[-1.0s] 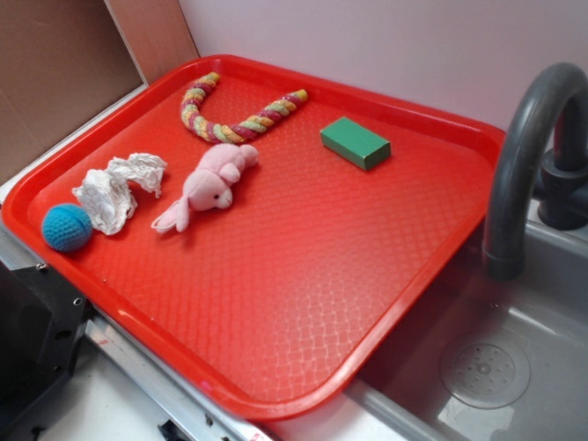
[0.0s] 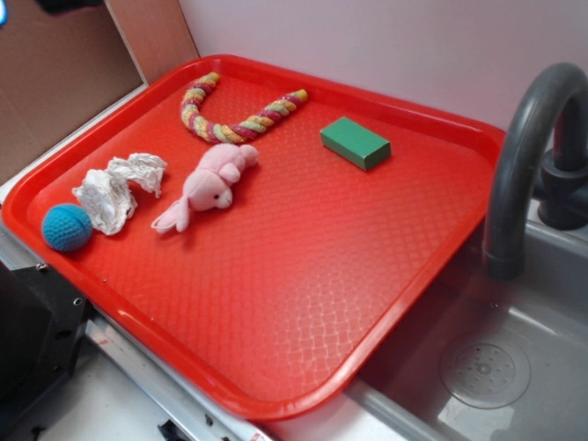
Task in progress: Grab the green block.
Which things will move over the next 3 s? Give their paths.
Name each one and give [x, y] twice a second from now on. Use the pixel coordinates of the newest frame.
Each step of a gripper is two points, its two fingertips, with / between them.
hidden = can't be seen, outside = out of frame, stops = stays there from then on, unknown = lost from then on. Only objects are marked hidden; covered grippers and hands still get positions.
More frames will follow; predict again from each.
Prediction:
green block: [356, 143] [356, 143] [356, 143] [356, 143] [356, 143] [339, 132] [323, 120]
robot's right gripper: [19, 25]/[97, 5] [167, 73]/[247, 40] [275, 110]/[345, 74] [325, 131]/[393, 100] [339, 156]/[404, 131] [352, 155]/[406, 135] [335, 151]/[389, 137]

